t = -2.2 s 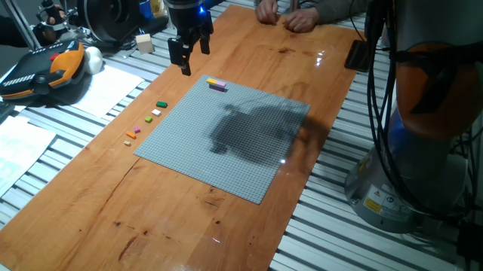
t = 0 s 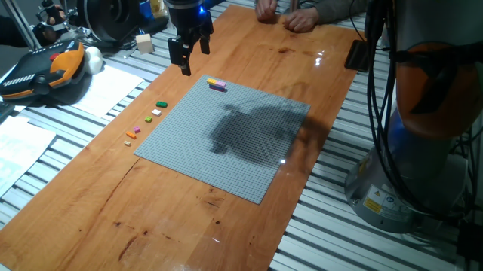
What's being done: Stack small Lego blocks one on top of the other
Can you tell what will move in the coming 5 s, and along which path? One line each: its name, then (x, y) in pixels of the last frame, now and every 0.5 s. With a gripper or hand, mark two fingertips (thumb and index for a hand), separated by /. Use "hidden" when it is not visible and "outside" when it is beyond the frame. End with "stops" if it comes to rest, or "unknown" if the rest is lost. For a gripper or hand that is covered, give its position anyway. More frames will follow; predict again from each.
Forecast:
gripper: (187, 72)/(205, 53) (187, 72)/(205, 53) (187, 72)/(205, 53) (192, 73)/(202, 56) (195, 70)/(200, 62) (198, 66)/(198, 66) (197, 66)/(197, 66) (197, 66)/(197, 66) (194, 68)/(194, 67) (180, 79)/(182, 76) (167, 83)/(169, 82)

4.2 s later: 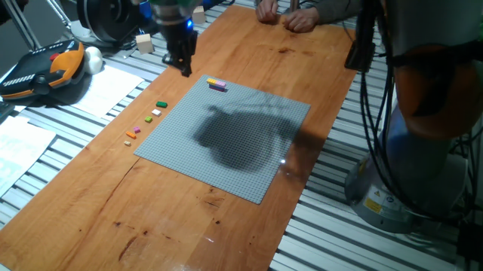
gripper: (187, 73)/(189, 71) (174, 84)/(178, 78) (167, 82)/(167, 82) (164, 85)/(167, 81) (154, 93)/(159, 86) (152, 98)/(157, 91) (156, 102)/(160, 96) (158, 104)/(162, 97) stops

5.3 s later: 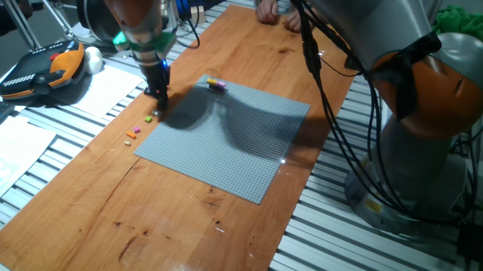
dark green Lego brick: (162, 105) (162, 105) (162, 105) (162, 105) (162, 105) (162, 105) (163, 104) (166, 95) (186, 75) (190, 72) (175, 81)
hand on the right: (285, 21)/(286, 27) (285, 21)/(286, 27) (285, 21)/(286, 27) (285, 21)/(286, 27) (285, 21)/(286, 27) (285, 21)/(286, 27) (285, 21)/(286, 27) (285, 21)/(287, 28) (262, 63)/(263, 72) (240, 76)/(241, 90) (241, 75)/(242, 88)
gripper: (162, 102)/(164, 99) (168, 87)/(168, 87) (158, 95)/(162, 89) (157, 102)/(161, 95) (159, 104)/(162, 97) (159, 106)/(163, 99) (160, 105)/(162, 101) (164, 97)/(165, 94) (181, 79)/(184, 76) (190, 72)/(193, 69) (173, 81)/(176, 78)

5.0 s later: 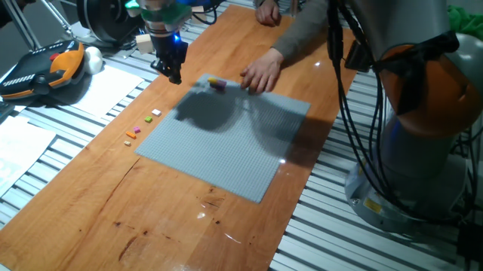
dark green Lego brick: (175, 81) (175, 81) (186, 77) (194, 78) (195, 91) (195, 92) (199, 90) (209, 89) (207, 96) (208, 98) (212, 97)
gray Lego baseplate: (225, 134) (217, 150) (215, 155) (215, 158) (215, 156) (216, 154) (216, 154) (216, 154) (216, 158) stops
yellow, pink and purple Lego stack: (217, 84) (205, 96) (203, 100) (201, 103) (203, 101) (205, 100) (205, 100) (205, 99) (205, 102) (207, 101) (211, 102)
hand on the right: (241, 75)/(242, 88) (229, 78)/(230, 96) (226, 82)/(228, 100) (224, 86)/(227, 104) (226, 85)/(229, 102) (228, 84)/(231, 100) (228, 84)/(231, 100) (227, 84)/(230, 100) (226, 84)/(230, 103) (227, 84)/(233, 102) (227, 86)/(237, 104)
gripper: (173, 80)/(176, 78) (173, 80)/(177, 78) (181, 75)/(184, 72) (193, 79)/(196, 76) (193, 94)/(196, 91) (193, 91)/(197, 88) (194, 91)/(197, 88) (207, 89)/(209, 86) (203, 95)/(206, 92) (205, 98)/(208, 94) (209, 95)/(212, 92)

